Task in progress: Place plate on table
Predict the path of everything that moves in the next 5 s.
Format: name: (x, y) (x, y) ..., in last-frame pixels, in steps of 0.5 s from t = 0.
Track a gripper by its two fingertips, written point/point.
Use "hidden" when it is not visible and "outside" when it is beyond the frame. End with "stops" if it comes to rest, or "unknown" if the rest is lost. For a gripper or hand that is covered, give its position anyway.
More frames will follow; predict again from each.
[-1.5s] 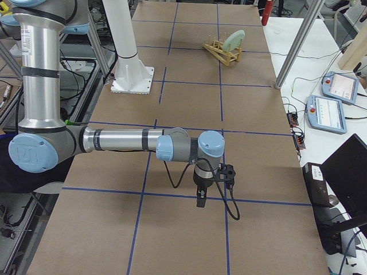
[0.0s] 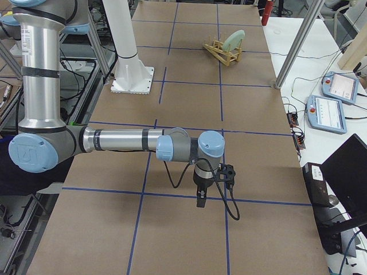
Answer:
pale green plate: (233, 41) (233, 41) (233, 41) (233, 41) (233, 41) (233, 39) (237, 28) (241, 14) (230, 16) (216, 22) (207, 37)
robot's left gripper: outside (229, 11)/(233, 8) (229, 30)/(235, 24) (231, 38)/(237, 32) (233, 38)/(236, 36) (235, 34)/(236, 34) (237, 26)/(238, 25) (244, 4)/(244, 3) outside (218, 17)/(218, 17) (204, 45)/(204, 45)

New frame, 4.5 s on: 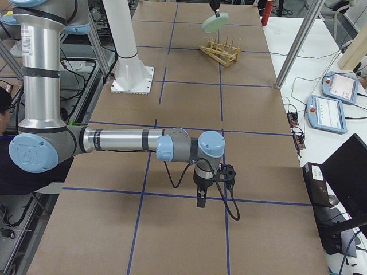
pale green plate: (215, 22) (207, 38) (198, 55) (195, 62) stops
robot's left gripper: (217, 20)/(217, 20) (203, 47)/(203, 47) (193, 64)/(193, 64) (190, 66)/(189, 67) (192, 60)/(188, 69) (206, 41)/(203, 48) (224, 8)/(221, 14) outside/(215, 2) outside outside outside

